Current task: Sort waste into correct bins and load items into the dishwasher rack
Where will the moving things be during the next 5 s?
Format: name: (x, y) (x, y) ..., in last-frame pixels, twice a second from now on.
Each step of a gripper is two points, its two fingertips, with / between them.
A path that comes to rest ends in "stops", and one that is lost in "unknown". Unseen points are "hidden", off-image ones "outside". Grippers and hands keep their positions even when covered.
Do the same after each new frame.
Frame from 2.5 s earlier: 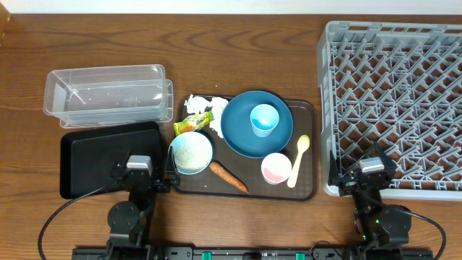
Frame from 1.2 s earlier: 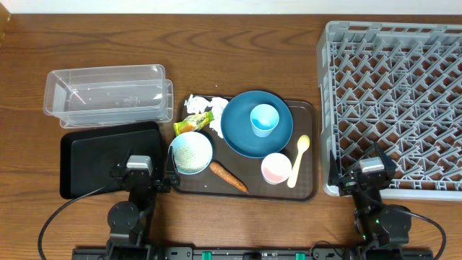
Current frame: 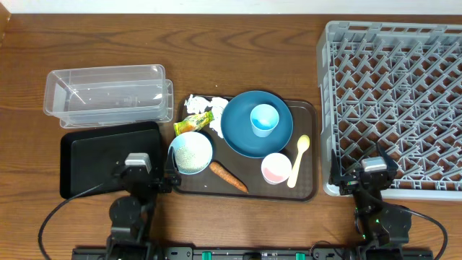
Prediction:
crumpled white tissue ball: (196, 104) (196, 104) (196, 104) (196, 104) (196, 104) hidden (201, 100) (194, 78) (152, 64) hidden (123, 101)
robot's left gripper: (136, 150)/(172, 149) (135, 134)/(171, 131) (145, 121)/(181, 119) (157, 94)/(192, 93) (179, 101)/(208, 101) (187, 110)/(205, 110) (197, 107)/(197, 107) (184, 78)/(185, 78) (133, 78)/(134, 77) (147, 82)/(162, 80) (190, 108)/(205, 111)
robot's right gripper: (335, 147)/(377, 145) (344, 128)/(388, 127) (332, 112)/(373, 105) (326, 109)/(366, 100) stops

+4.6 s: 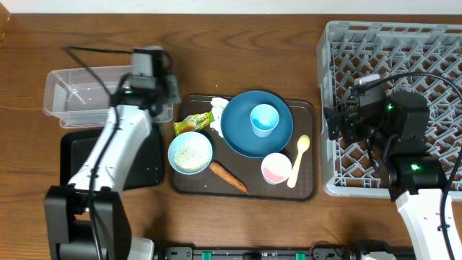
yellow-green snack wrapper: (193, 123) (193, 123) hidden hidden hidden hidden (140, 96) (140, 96) (139, 96) (139, 96) hidden
crumpled white napkin: (219, 116) (219, 116) (219, 116) (219, 116) (219, 116) (219, 116) (219, 116) (219, 116) (219, 116) (217, 120) (197, 103)
robot's left gripper: (159, 87)/(174, 85) (194, 112)/(208, 115) (199, 122)/(212, 125) (206, 120)/(207, 121) (201, 99)/(201, 99) (139, 66)/(139, 66) (131, 68)/(142, 66) (187, 85)/(201, 85) (208, 102)/(222, 103) (217, 108)/(219, 109) (203, 91)/(203, 91)

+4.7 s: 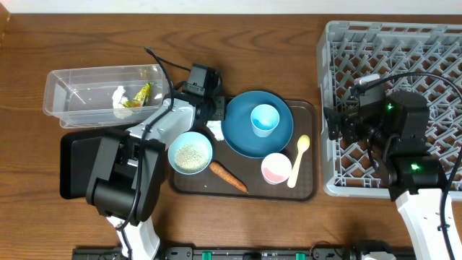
crumpled white napkin: (216, 122) (184, 90) (137, 93) (139, 91) stops
light blue cup: (264, 120) (264, 120) (264, 120) (264, 120) (264, 120) (265, 120) (266, 120) (254, 104) (242, 87) (251, 82) (268, 90)
robot's left gripper: (218, 108)/(218, 108) (175, 71)/(176, 70) (126, 74)/(130, 73) (138, 76)/(149, 73) (221, 87)/(232, 89) (244, 107)/(254, 110) (250, 113)/(260, 117) (255, 118)/(256, 119) (228, 85)/(229, 85) (239, 85)/(240, 85) (254, 88)/(254, 88)
robot's right gripper: (326, 109)/(366, 101) (326, 109)/(366, 101) (326, 109)/(366, 101) (326, 108)/(365, 100) (324, 109)/(363, 101) (324, 109)/(362, 101) (324, 109)/(362, 101) (324, 109)/(362, 101) (318, 97)/(356, 89) (276, 104)/(291, 81) (266, 109)/(278, 81)

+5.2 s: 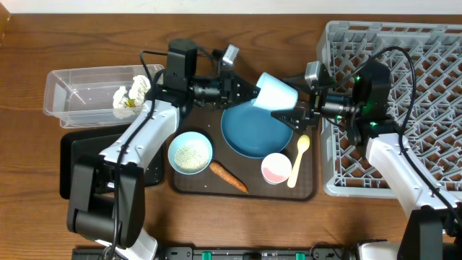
light blue cup: (276, 93) (277, 94) (278, 95) (269, 87) (267, 81) (271, 80) (271, 81) (270, 80) (279, 70) (299, 63) (342, 60)
robot's left gripper: (261, 93)/(262, 93) (264, 94)/(264, 94) (262, 92)/(264, 91) (260, 89)/(260, 89) (248, 81)/(248, 81) (254, 81)/(254, 81) (254, 82)/(255, 81) (254, 82)/(255, 81) (254, 80)/(254, 79) (229, 93)/(231, 92) (196, 99)/(196, 98)
robot's right gripper: (265, 107)/(276, 80) (265, 104)/(275, 78) (265, 101)/(274, 79) (265, 102)/(276, 78) (266, 98)/(278, 75) (266, 93)/(277, 69) (260, 94)/(270, 70) (261, 90)/(270, 69) (264, 85)/(274, 67) (286, 66)/(302, 56) (340, 72)/(363, 73)

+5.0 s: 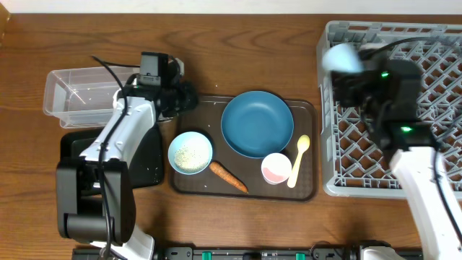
light blue cup: (342, 60) (437, 89) hidden (450, 151) (445, 151) (447, 152) (447, 152) hidden hidden hidden hidden
pink cup: (276, 168) (276, 168) (276, 168) (276, 168) (276, 168) (276, 168) (276, 168) (275, 170) (272, 174) (261, 141) (245, 84)
robot's left gripper: (196, 99)/(196, 98) (178, 93)/(179, 93) (177, 93)/(178, 93) (177, 95)/(178, 94) (177, 95)/(178, 95) (203, 109)/(213, 108) (243, 148)/(252, 154) (252, 157)/(265, 170) (261, 167)/(265, 171) (256, 150)/(257, 151) (219, 66)/(220, 65)
robot's right gripper: (340, 72)/(363, 73) (432, 105)/(457, 117) outside (451, 140)/outside (442, 114)/outside (415, 90)/(447, 113) (365, 86)/(399, 98) (365, 86)/(400, 98) (365, 86)/(400, 98) (365, 86)/(400, 98) (332, 88)/(362, 82)

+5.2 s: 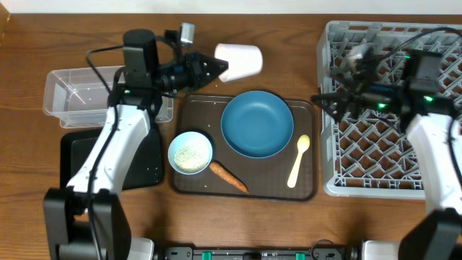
pink cup: (238, 61) (258, 81) (262, 83) (261, 83) (267, 76) (283, 59) (330, 57) (384, 74) (431, 100) (431, 130) (428, 136)
robot's left gripper: (229, 67)/(230, 66) (249, 85)/(249, 85) (252, 87)/(252, 87) (252, 87)/(252, 87) (251, 88)/(253, 87) (225, 93)/(233, 90) (190, 101)/(203, 99) (184, 97)/(197, 95) stops
robot's right gripper: (302, 98)/(318, 76) (262, 107)/(262, 76) (256, 95)/(255, 62) (255, 92)/(255, 66) (254, 91)/(254, 67) (278, 64)/(285, 50) (332, 53)/(343, 53) (378, 69)/(398, 73) (435, 106)/(460, 117) (428, 131)/(450, 145) (426, 132)/(447, 145)

